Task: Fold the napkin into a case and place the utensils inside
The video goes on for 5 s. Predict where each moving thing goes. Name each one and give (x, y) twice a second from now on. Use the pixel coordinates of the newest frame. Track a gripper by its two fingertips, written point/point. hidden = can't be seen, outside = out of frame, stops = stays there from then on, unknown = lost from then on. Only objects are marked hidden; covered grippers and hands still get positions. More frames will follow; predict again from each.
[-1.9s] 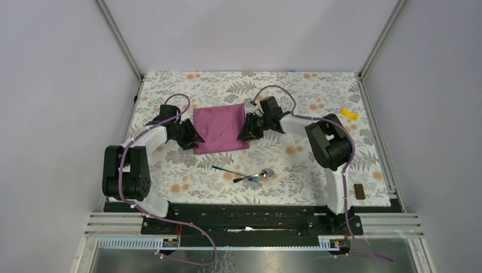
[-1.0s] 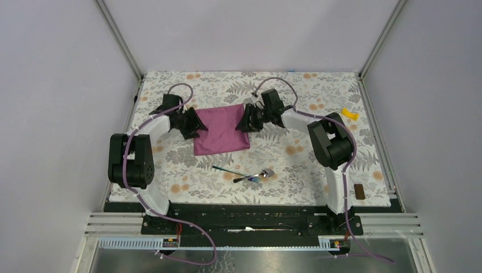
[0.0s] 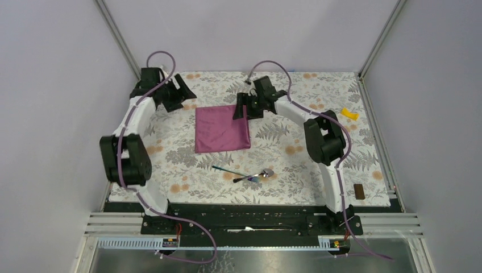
robot's left gripper: (183, 106)/(195, 97) (144, 126)/(159, 111) (142, 124)/(157, 110) (144, 124)/(160, 109) (144, 124)/(160, 109) (144, 124)/(160, 109) (145, 123)/(161, 109) (147, 124)/(163, 110) (150, 124)/(165, 110) stops
robot's right gripper: (233, 119)/(246, 119) (192, 144)/(198, 139) (199, 150)/(206, 145) (195, 149)/(204, 142) (195, 150)/(203, 144) (197, 148)/(202, 145) (199, 147)/(202, 144) (212, 134)/(213, 133) (228, 122)/(228, 122) (232, 110)/(233, 110) (233, 111)/(234, 111)

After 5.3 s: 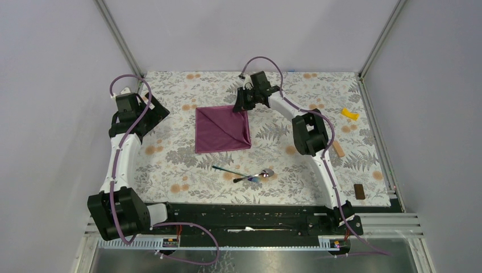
robot's left gripper: (152, 125)/(168, 111) (153, 125)/(168, 111) (154, 125)/(169, 111) (178, 123)/(191, 112) (208, 113)/(213, 106) (211, 111)/(214, 104) (210, 108)/(214, 100) (210, 108)/(215, 98) (209, 107)/(216, 97) (206, 104)/(213, 93) (203, 108)/(211, 97)
robot's right gripper: (233, 111)/(235, 111) (234, 109)/(236, 108) (235, 108)/(237, 108) (244, 103)/(256, 103) (228, 132)/(232, 132) (228, 136)/(230, 137) (240, 141)/(243, 142) (231, 128)/(235, 129) (240, 142)/(243, 144) (239, 134)/(244, 135) (245, 141)/(248, 143)

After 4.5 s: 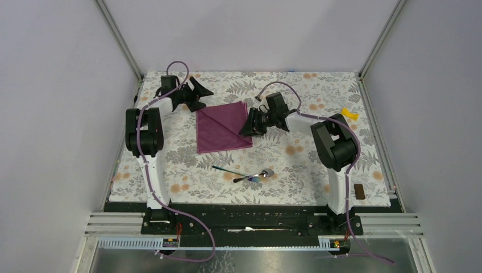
purple cloth napkin: (224, 128) (224, 128) (224, 128) (224, 128) (224, 128) (224, 128) (224, 128) (228, 133) (250, 131) (268, 128) (270, 127)
robot's left gripper: (206, 104)/(213, 93) (203, 108)/(211, 97) (212, 104)/(223, 95) (218, 116)/(228, 106) (221, 116)/(231, 107) (213, 110)/(225, 100) (200, 117)/(214, 109) (197, 123)/(212, 115) (201, 122)/(214, 114) (220, 129)/(231, 120) (233, 115)/(239, 112)
robot's right gripper: (240, 133)/(244, 135) (245, 141)/(248, 143) (240, 130)/(245, 132) (234, 110)/(236, 111) (240, 117)/(243, 118) (229, 137)/(232, 137) (221, 146)/(221, 146) (230, 150)/(230, 150) (271, 136)/(271, 136) (288, 121)/(292, 120) (256, 129)/(263, 127)

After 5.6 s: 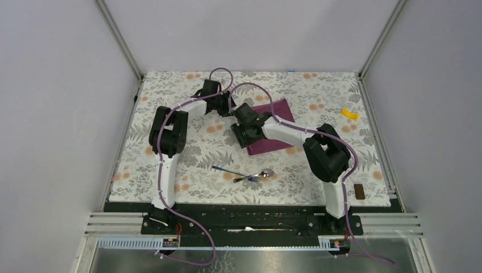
purple cloth napkin: (270, 127) (270, 127) (270, 127) (270, 127) (270, 128) (267, 130) (264, 130) (256, 129) (216, 131) (179, 126) (194, 128)
robot's left gripper: (236, 114)/(240, 112) (237, 113)/(240, 111) (237, 113)/(240, 111) (226, 115)/(233, 108) (230, 132)/(236, 118) (238, 122)/(241, 113) (234, 114)/(235, 113) (224, 115)/(224, 115) (194, 109)/(194, 108) (180, 80)/(181, 80) (227, 105)/(227, 105)
robot's right gripper: (242, 146)/(249, 142) (245, 148)/(252, 144) (246, 150)/(253, 145) (254, 143)/(254, 143) (250, 139)/(250, 139) (248, 140)/(248, 140) (247, 142)/(247, 142) (241, 141)/(241, 141) (211, 143)/(211, 143) (182, 128)/(182, 128) (225, 142)/(225, 142)

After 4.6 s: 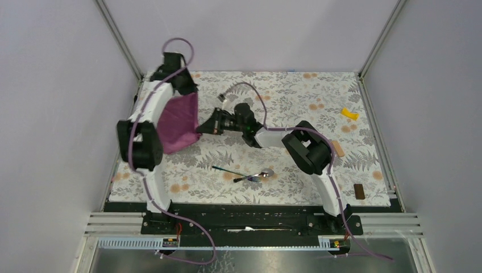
purple cloth napkin: (176, 123) (201, 129) (215, 133) (215, 133) (215, 133) (215, 133) (215, 133) (215, 134) (219, 134) (227, 133) (227, 133)
robot's left gripper: (196, 89)/(196, 89) (232, 106)/(233, 106) (229, 105)/(243, 101) (225, 141)/(238, 139) (233, 148)/(240, 148) (232, 151)/(240, 153) (233, 155)/(235, 155) (233, 155)/(235, 155) (246, 148)/(248, 148) (251, 142)/(265, 141) (167, 125)/(182, 113)
robot's right gripper: (195, 131)/(195, 131) (228, 143)/(228, 143) (239, 146)/(248, 149) (246, 126)/(252, 130) (245, 120)/(246, 121) (245, 120)/(246, 120) (245, 119)/(245, 119) (243, 116)/(243, 116) (251, 112)/(252, 112) (275, 106)/(281, 108) (224, 142)/(240, 137)

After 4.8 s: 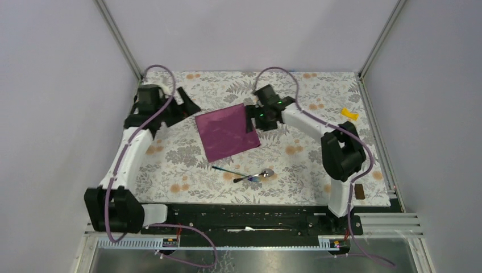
robot's left gripper: (186, 118)/(202, 109) (159, 141)/(173, 124) (159, 144)/(172, 128) (158, 143)/(172, 127) (158, 143)/(171, 127) (172, 143)/(183, 128) (193, 145)/(198, 129) (199, 134)/(204, 120) (199, 128)/(203, 122) (204, 120)/(204, 120) (206, 118)/(206, 118)
robot's right gripper: (247, 132)/(263, 130) (201, 154)/(213, 147) (204, 159)/(214, 153) (206, 159)/(214, 154) (210, 157)/(213, 155) (213, 154)/(213, 154) (216, 146)/(216, 146) (216, 140)/(217, 140) (218, 143)/(219, 143) (224, 151)/(224, 151) (231, 152)/(231, 152)

